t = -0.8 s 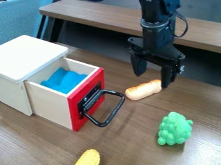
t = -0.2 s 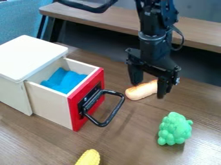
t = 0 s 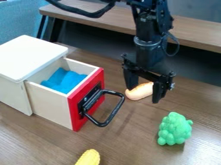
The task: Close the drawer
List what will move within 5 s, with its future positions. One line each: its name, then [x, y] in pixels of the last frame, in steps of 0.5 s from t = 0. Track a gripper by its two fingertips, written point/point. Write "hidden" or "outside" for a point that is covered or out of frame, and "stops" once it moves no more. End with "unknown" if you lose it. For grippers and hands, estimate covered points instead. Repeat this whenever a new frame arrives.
wooden drawer with red front and black handle: [67, 92] [67, 92] [66, 92] [64, 91] [61, 90] [46, 85] [40, 83] [36, 81] [33, 80] [31, 79] [31, 79]
black robot gripper: [131, 90]/[155, 103] [115, 99]/[141, 110] [102, 104]/[127, 114] [92, 102]/[116, 111] [82, 101]/[104, 109] [61, 102]/[81, 108] [53, 101]/[72, 107] [47, 100]/[65, 106] [48, 98]/[67, 107] [51, 97]/[72, 108] [72, 92]/[94, 103]

